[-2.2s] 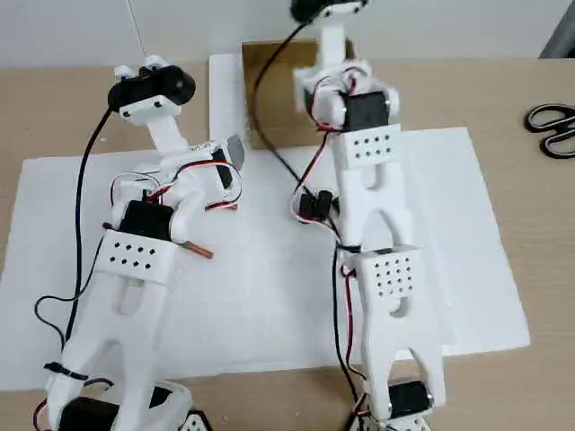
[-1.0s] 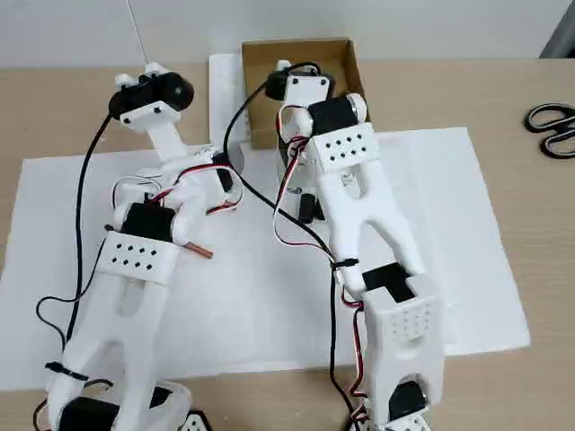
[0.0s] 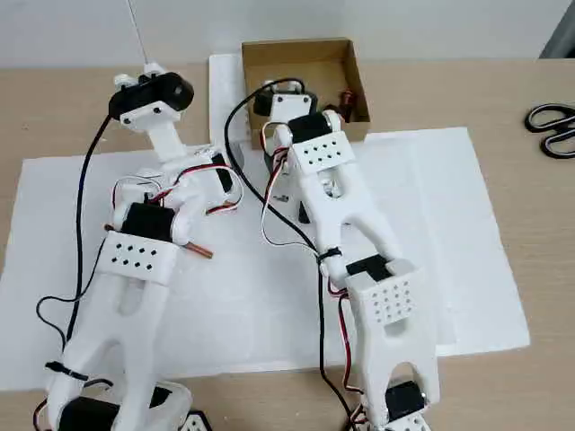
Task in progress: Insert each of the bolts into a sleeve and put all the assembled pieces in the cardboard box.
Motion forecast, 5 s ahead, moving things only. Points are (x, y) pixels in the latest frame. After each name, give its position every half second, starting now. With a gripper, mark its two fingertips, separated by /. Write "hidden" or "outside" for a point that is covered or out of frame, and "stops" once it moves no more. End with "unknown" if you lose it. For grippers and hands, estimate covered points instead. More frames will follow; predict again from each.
left gripper: (207, 149)/(235, 145) (207, 149)/(235, 145) (207, 149)/(226, 146) (207, 149)/(231, 146) (201, 143)/(227, 139) (196, 137)/(223, 133) (190, 131)/(218, 126) (182, 136)/(210, 130) (175, 165)/(201, 157) (186, 185)/(212, 176) (191, 199)/(217, 187)
right gripper: (285, 203)/(322, 198) (287, 209)/(324, 203) (290, 215)/(325, 207) (295, 216)/(316, 212) (294, 201)/(315, 196) (294, 185)/(314, 180) (294, 169)/(314, 164) (296, 166)/(315, 162) (299, 178)/(319, 173) stops

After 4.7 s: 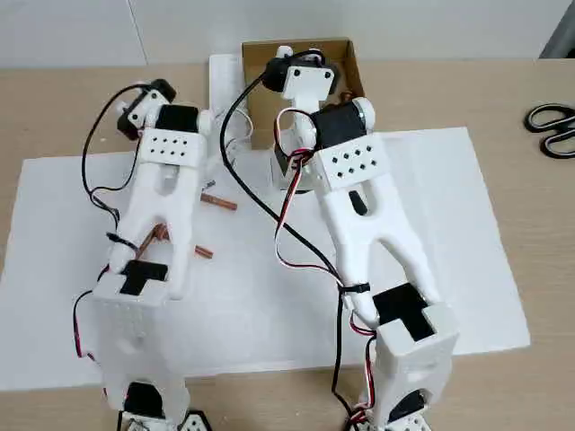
copper bolt: (208, 198) (208, 198) (208, 198) (208, 198) (207, 207) (204, 212) (202, 204) (205, 170) (203, 176) (201, 192) (198, 208)
left gripper: (189, 192)/(214, 183) (193, 203)/(219, 190) (198, 207)/(217, 189) (185, 205)/(203, 187) (189, 215)/(204, 198) (186, 215)/(198, 203) (183, 205)/(195, 195) (185, 167)/(196, 159) (184, 167)/(198, 160) (183, 178)/(199, 174) (182, 189)/(200, 187)
right gripper: (299, 179)/(319, 174) (299, 179)/(319, 174) (299, 179)/(319, 174) (299, 179)/(319, 174) (299, 179)/(319, 174) (299, 179)/(319, 174) (299, 179)/(319, 174) (301, 170)/(320, 166) (304, 195)/(325, 189) (308, 228)/(330, 221) (312, 261)/(335, 253)

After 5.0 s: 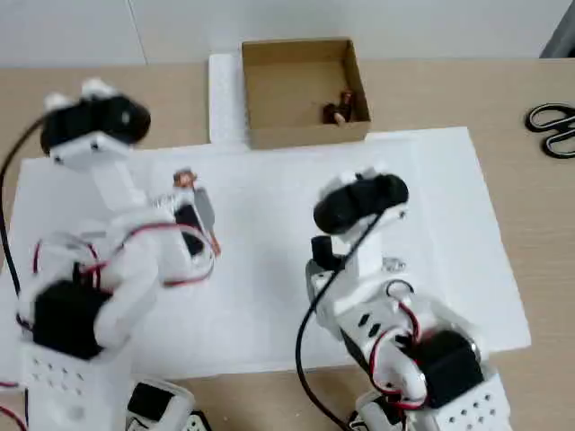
copper bolt: (198, 208) (196, 237) (208, 236) (223, 246) (228, 249) (236, 251) (241, 255) (244, 261) (247, 265) (256, 267) (262, 271)
black sleeve: (324, 253) (312, 262) (267, 274) (257, 283) (255, 284) (258, 290) (260, 289) (260, 282) (261, 277) stops
left gripper: (182, 189)/(200, 187) (181, 224)/(197, 219) (191, 225)/(208, 218) (207, 231)/(224, 225) (213, 233)/(231, 227) (221, 234)/(239, 230) (226, 240)/(245, 236) (228, 250)/(249, 246) (230, 256)/(253, 252) (237, 258)/(265, 257) (242, 258)/(289, 265)
right gripper: (312, 261)/(335, 253) (299, 272)/(322, 261) (256, 285)/(278, 272) (246, 292)/(268, 278) (244, 293)/(266, 278) (247, 299)/(270, 281) (248, 299)/(271, 278) (249, 293)/(269, 269) (250, 288)/(269, 264) stops

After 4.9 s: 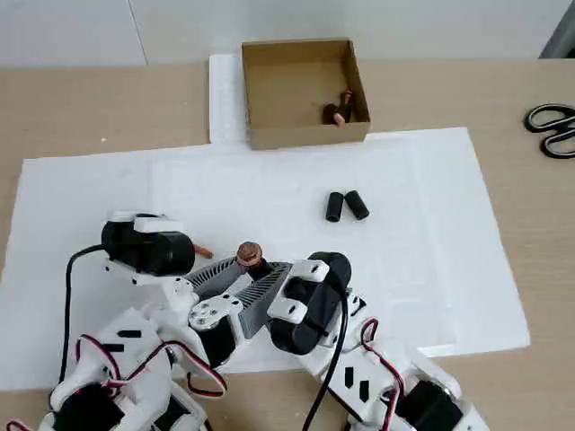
copper bolt: (261, 270) (262, 274) (263, 275) (277, 261) (302, 233) (323, 182) (320, 137) (319, 95) (326, 85) (328, 81) (312, 99)
black sleeve: (263, 274) (263, 275) (264, 275) (278, 262) (302, 236) (322, 182) (320, 138) (319, 96) (325, 84) (327, 78) (311, 96)
left gripper: (243, 259)/(289, 265) (241, 254)/(289, 264) (239, 243)/(286, 256) (220, 196)/(265, 199) (197, 146)/(242, 134) (205, 148)/(248, 140) (207, 149)/(248, 141) (207, 147)/(226, 141) (211, 151)/(226, 146) stops
right gripper: (253, 286)/(271, 263) (253, 287)/(271, 263) (254, 286)/(273, 261) (267, 271)/(288, 252) (288, 243)/(312, 232) (310, 193)/(333, 185) (309, 146)/(332, 140) (308, 103)/(331, 98) (315, 90)/(337, 86) (317, 85)/(339, 81) (302, 102)/(326, 96)

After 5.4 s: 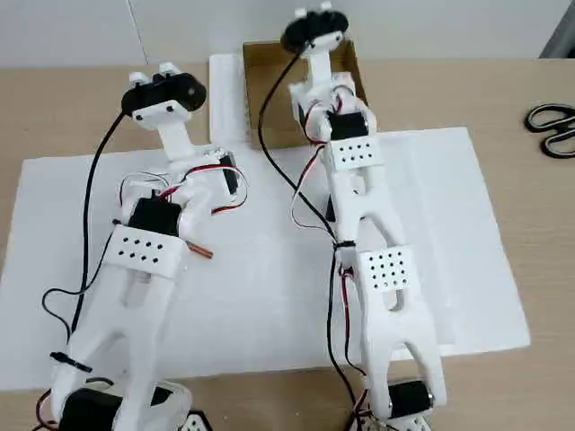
left gripper: (214, 154)/(226, 151) (214, 156)/(226, 153) (214, 157)/(226, 154) (214, 159)/(226, 155) (214, 159)/(226, 155) (214, 159)/(226, 155) (214, 159)/(226, 155) (214, 159)/(226, 155) (210, 156)/(222, 152) (200, 148)/(212, 144) (190, 140)/(202, 135)
right gripper: (301, 93)/(333, 87) (301, 117)/(329, 112) (303, 145)/(333, 141) (305, 174)/(336, 171) (309, 192)/(341, 189) (316, 204)/(346, 200) (321, 209)/(347, 206) (322, 210)/(345, 207) (320, 206)/(341, 203) (315, 193)/(336, 190) (310, 181)/(330, 177)

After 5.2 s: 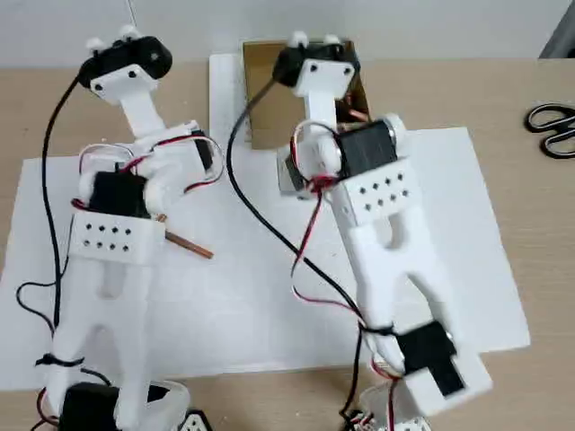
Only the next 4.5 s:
copper bolt: (184, 242) (184, 242) (184, 242) (184, 242) (184, 242) (185, 242) (187, 242) (188, 242) (183, 230) (177, 218)
left gripper: (186, 137)/(199, 132) (161, 204)/(176, 194) (148, 245)/(164, 232) (151, 245)/(167, 233) (151, 246)/(166, 233) (155, 246)/(169, 233) (161, 245)/(176, 234) (168, 245)/(182, 234) (163, 232)/(177, 221) (156, 219)/(171, 207)
right gripper: (308, 176)/(328, 171) (325, 212)/(345, 207) (336, 231)/(356, 226) (339, 227)/(359, 222) stops

